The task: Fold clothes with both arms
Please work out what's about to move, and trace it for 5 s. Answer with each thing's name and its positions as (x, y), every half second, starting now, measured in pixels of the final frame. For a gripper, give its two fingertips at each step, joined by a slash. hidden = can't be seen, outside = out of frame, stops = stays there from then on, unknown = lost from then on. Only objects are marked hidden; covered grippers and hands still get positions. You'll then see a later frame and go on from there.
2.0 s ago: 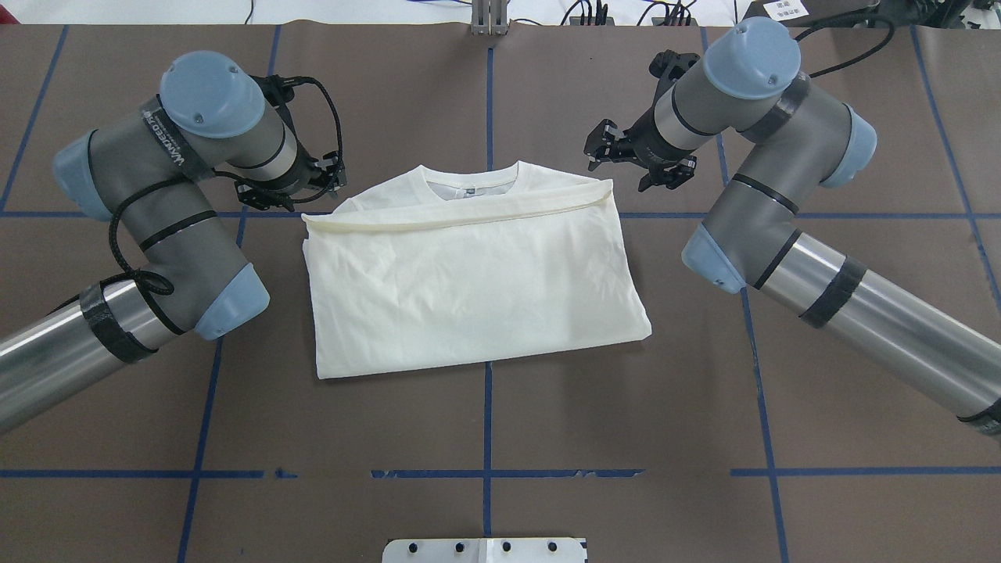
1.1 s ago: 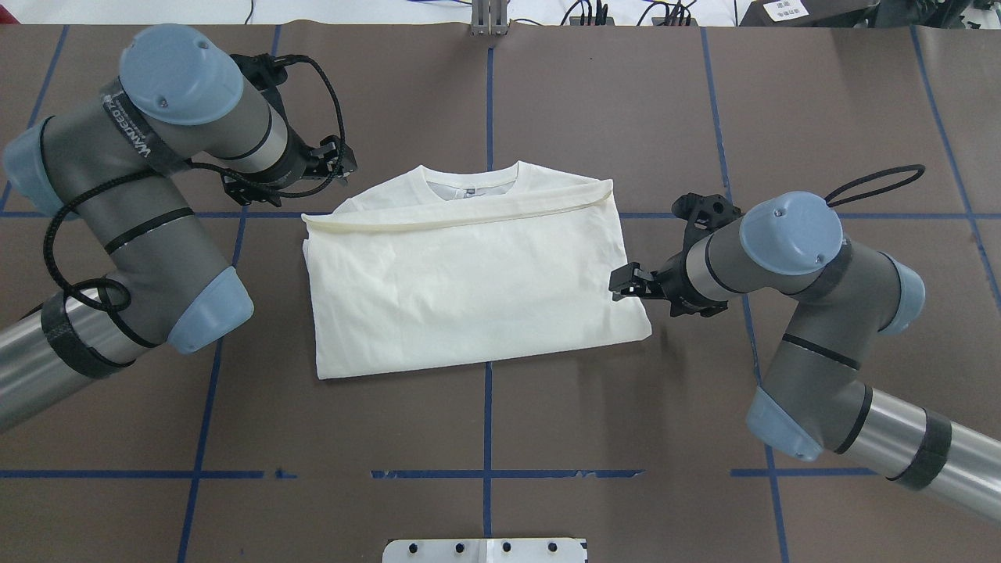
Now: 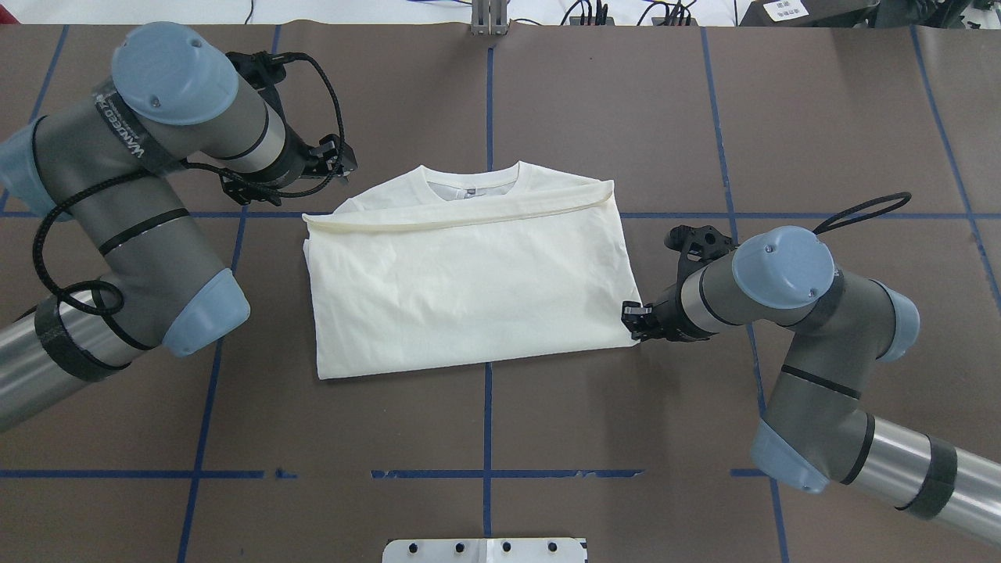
white T-shirt: (472, 274) (503, 297) (550, 355) (562, 380) stops
robot's left gripper: (281, 199)/(342, 181) (281, 199)/(343, 180) (282, 201)/(343, 182) (285, 207)/(346, 189) (324, 299)/(382, 274) (366, 403)/(418, 369) (368, 420)/(416, 388) (367, 412)/(409, 385) (372, 404)/(404, 384) (382, 398)/(398, 388) (383, 361)/(384, 360)
robot's right gripper: (632, 333)/(641, 335) (661, 378)/(664, 378) (693, 488)/(696, 488) (686, 542)/(703, 542) (657, 445)/(717, 455) (649, 383)/(708, 398) (645, 377)/(704, 392) stops

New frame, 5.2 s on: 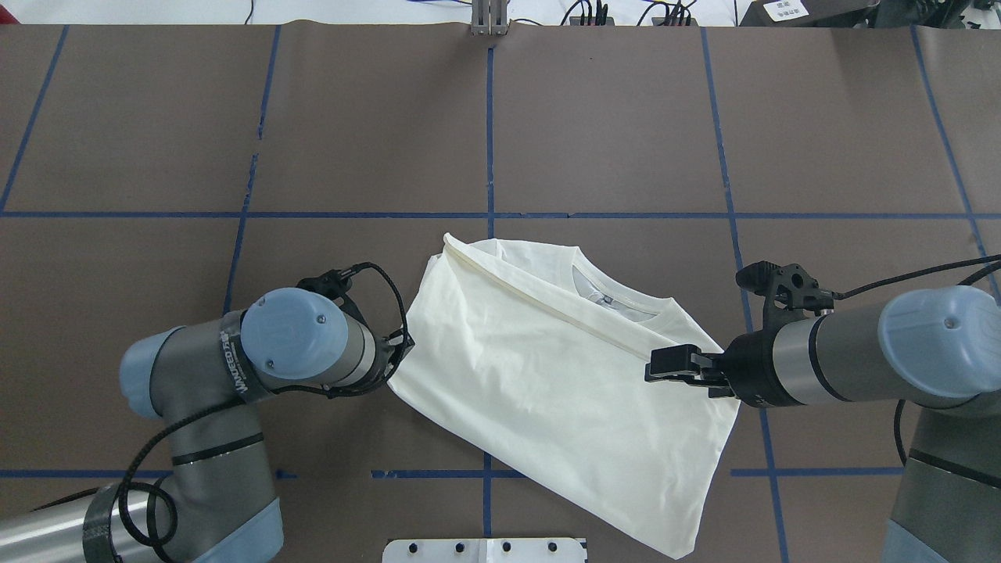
white T-shirt: (566, 383) (504, 333) (491, 309) (480, 287) (474, 275) stops
robot's left gripper: (372, 324)/(374, 323) (364, 234)/(366, 233) (397, 178)/(398, 177) (405, 145)/(406, 145) (402, 135)/(410, 131) (374, 138)/(416, 120) (336, 160)/(391, 143) (315, 186)/(373, 169) (313, 194)/(371, 177) (317, 201)/(375, 184) (318, 202)/(376, 185)
robot's right gripper: (649, 371)/(707, 386) (653, 366)/(711, 381) (654, 365)/(712, 380) (655, 363)/(713, 379) (656, 360)/(714, 376) (653, 352)/(711, 367) (598, 341)/(660, 352) (522, 365)/(584, 364) (509, 388)/(569, 384) (522, 398)/(582, 392) (534, 402)/(593, 396)

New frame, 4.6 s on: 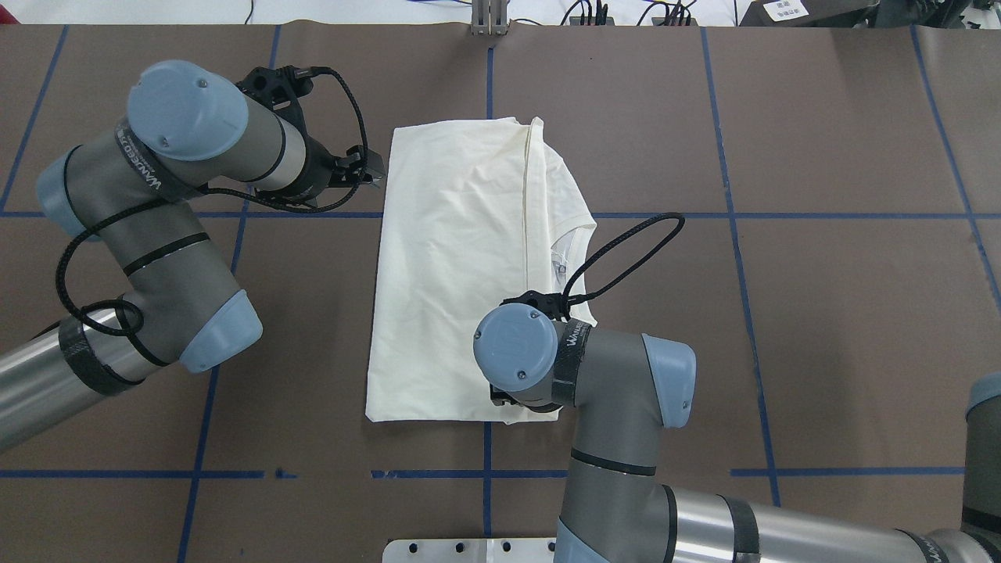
robot's left gripper: (317, 201)/(375, 184) (319, 203)/(376, 186) (324, 208)/(381, 191) (327, 214)/(384, 198) (331, 217)/(387, 200) (343, 260)/(397, 237) (365, 387)/(416, 350) (364, 432)/(411, 393) (365, 430)/(406, 396) (375, 427)/(400, 406) (375, 427)/(399, 406)
robot's right gripper: (525, 399)/(584, 394) (537, 403)/(596, 397) (553, 391)/(612, 384) (572, 375)/(631, 369) (615, 362)/(677, 353) (584, 346)/(648, 338) (552, 337)/(616, 329) stops

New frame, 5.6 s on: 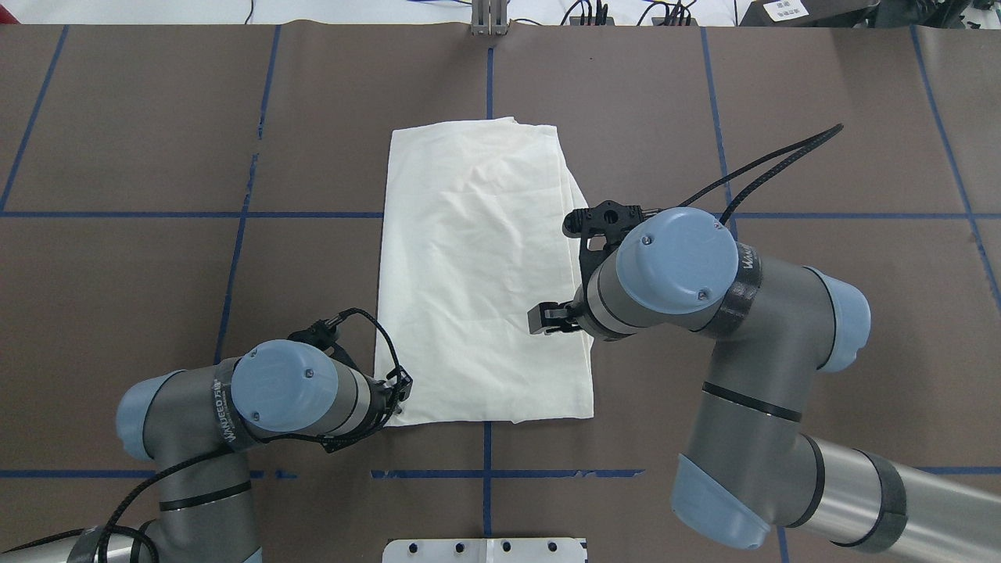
robot's right gripper: (549, 328)/(613, 322) (551, 327)/(615, 321) (545, 344)/(609, 349) (536, 377)/(597, 395) (537, 388)/(596, 405) (532, 392)/(589, 409) (539, 393)/(595, 410) (543, 396)/(597, 413) (541, 398)/(592, 413) (544, 396)/(581, 407) (553, 394)/(572, 400)

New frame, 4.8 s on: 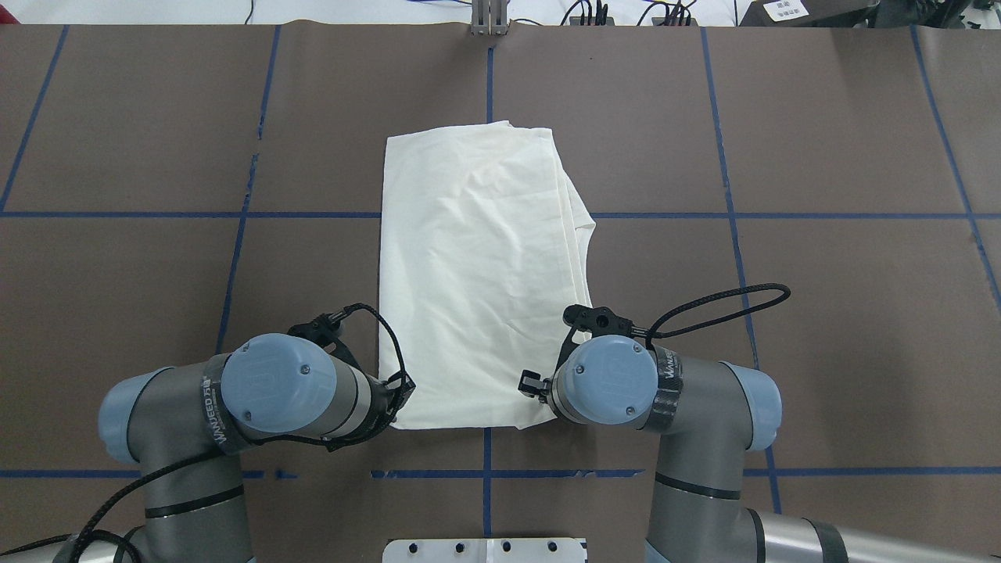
white T-shirt: (482, 280) (482, 281) (482, 282) (482, 283) (482, 328) (482, 338) (481, 312) (478, 292) (476, 273) stops
robot's left gripper: (388, 417)/(390, 416) (389, 418)/(391, 416) (390, 418)/(392, 416) (393, 422)/(394, 421) (410, 484)/(412, 483) (405, 495)/(407, 494) (393, 372)/(395, 371) (388, 241)/(390, 240) (383, 210)/(385, 208) (341, 189)/(387, 161) (347, 195)/(397, 168)
robot's right gripper: (549, 394)/(575, 402) (553, 393)/(570, 399) (554, 394)/(558, 395) (556, 400)/(560, 402) (563, 445)/(567, 446) (561, 437)/(565, 439) (551, 318)/(555, 320) (534, 231)/(538, 233) (524, 210)/(534, 214) (530, 168)/(574, 189) (546, 146)/(598, 169)

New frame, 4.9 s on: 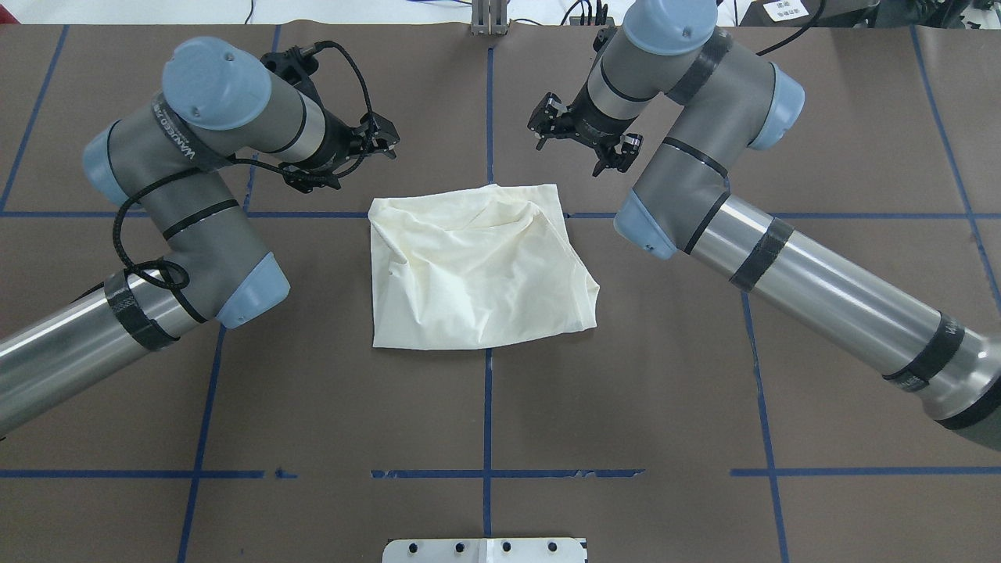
white T-shirt: (479, 269) (479, 269) (479, 269) (478, 271) (474, 279) (471, 287) stops
robot's left gripper: (341, 185)/(391, 158) (375, 258)/(420, 230) (389, 288)/(435, 261) (403, 314)/(449, 290) (399, 335)/(445, 313) (405, 377)/(451, 357) (391, 400)/(438, 381) (340, 375)/(387, 355) (209, 239)/(266, 230) (2, 150)/(74, 162) outside
robot's right gripper: (542, 147)/(594, 171) (566, 143)/(620, 164) (581, 140)/(636, 159) (585, 138)/(641, 157) (589, 136)/(645, 156) (591, 134)/(647, 153) (599, 126)/(655, 145) (642, 123)/(700, 139) (763, 144)/(823, 147) (928, 195)/(991, 187) outside

